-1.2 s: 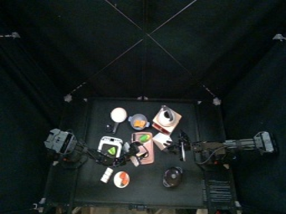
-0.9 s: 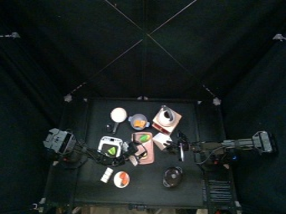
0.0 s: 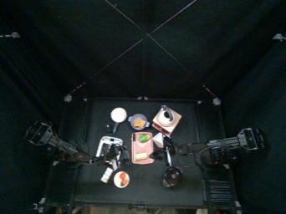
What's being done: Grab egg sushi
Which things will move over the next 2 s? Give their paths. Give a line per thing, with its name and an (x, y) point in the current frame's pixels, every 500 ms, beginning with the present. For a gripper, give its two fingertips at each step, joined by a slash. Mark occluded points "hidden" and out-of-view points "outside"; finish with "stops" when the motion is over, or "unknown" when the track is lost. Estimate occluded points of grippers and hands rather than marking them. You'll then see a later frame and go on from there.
robot's left gripper: (127, 153)/(129, 163) (122, 167)/(120, 178) stops
robot's right gripper: (151, 161)/(150, 157) (145, 161)/(145, 157) (141, 159)/(144, 149) (139, 161)/(142, 151) (139, 161)/(142, 152)

